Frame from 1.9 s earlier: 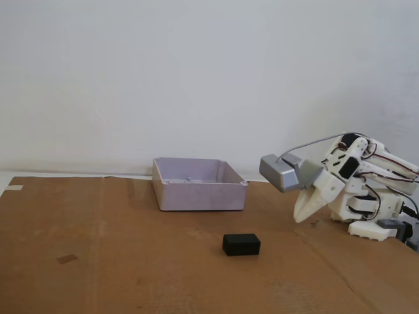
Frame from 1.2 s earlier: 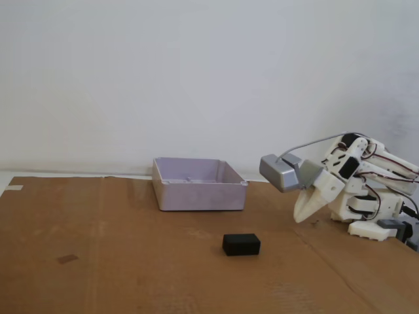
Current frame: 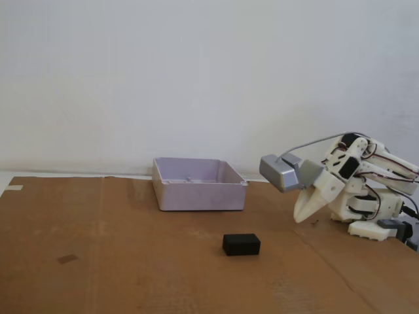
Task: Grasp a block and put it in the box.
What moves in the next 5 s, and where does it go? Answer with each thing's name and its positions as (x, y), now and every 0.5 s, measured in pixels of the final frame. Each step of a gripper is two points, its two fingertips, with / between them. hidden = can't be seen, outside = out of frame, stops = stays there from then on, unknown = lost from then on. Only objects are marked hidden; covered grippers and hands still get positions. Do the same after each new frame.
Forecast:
gripper: (296, 220)/(296, 220) (295, 219)/(295, 219) (293, 214)/(293, 214) (279, 197)/(279, 197) (276, 193)/(276, 193) (269, 193)/(269, 193) (260, 200)/(260, 200) (251, 215)/(251, 215) (248, 218)/(248, 218) (249, 227)/(249, 227) (247, 226)/(247, 226)

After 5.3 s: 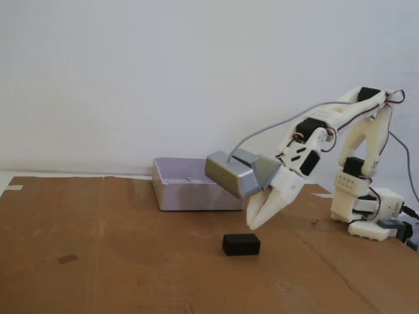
gripper: (247, 226)/(247, 226) (246, 227)/(237, 220) (246, 228)/(231, 216) (240, 234)/(225, 222) (244, 237)/(229, 225) (246, 243)/(226, 230) (246, 242)/(221, 225) (247, 242)/(218, 222) (249, 252)/(219, 236) (246, 255)/(216, 240) (242, 256)/(212, 239)

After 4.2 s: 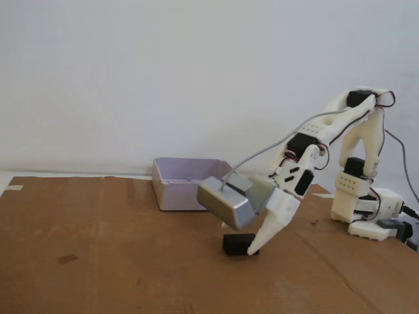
black block: (242, 245) (241, 245) (241, 245) (241, 245) (239, 244) (239, 244) (237, 238) (224, 205) (211, 179) (207, 166) (209, 161)
gripper: (246, 251)/(216, 234) (245, 255)/(215, 240) (241, 256)/(210, 238) (238, 256)/(218, 244) (237, 256)/(225, 248) (237, 256)/(226, 249) (236, 253)/(225, 245) (219, 213)/(209, 202) (203, 183)/(195, 171) (198, 167)/(192, 156) (200, 161)/(194, 151)

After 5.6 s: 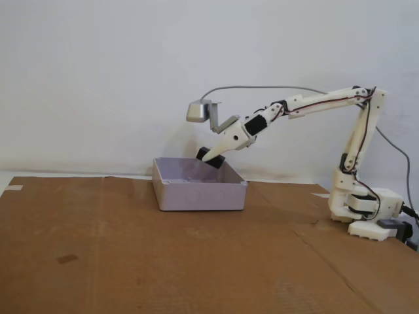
black block: (211, 158) (204, 160) (203, 168) (205, 180) (205, 188) stops
gripper: (201, 158)/(196, 147) (195, 160)/(189, 150) (195, 169)/(189, 159) (197, 183)/(190, 174) (197, 191)/(190, 182) (197, 191)/(189, 182) (197, 191)/(186, 177) (197, 191)/(186, 177) (194, 188)/(183, 173) (191, 172)/(182, 156) (189, 154)/(181, 137)

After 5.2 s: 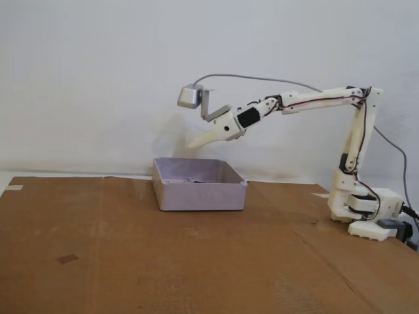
gripper: (188, 145)/(181, 127) (190, 126)/(184, 105) (197, 109)/(193, 85) (221, 90)/(221, 66) (245, 102)/(246, 78) (262, 121)/(263, 97) (263, 137)/(266, 113) (266, 144)/(267, 120) (267, 176)/(262, 154) (277, 203)/(266, 186) (287, 213)/(287, 213)

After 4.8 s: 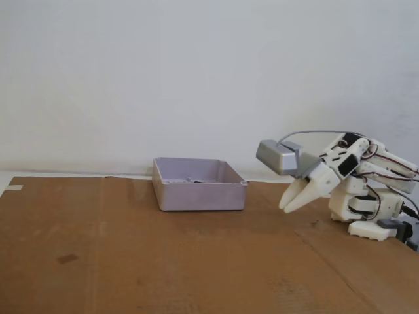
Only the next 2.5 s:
gripper: (282, 209)/(279, 205) (293, 218)/(293, 218) (298, 221)/(298, 221) stops

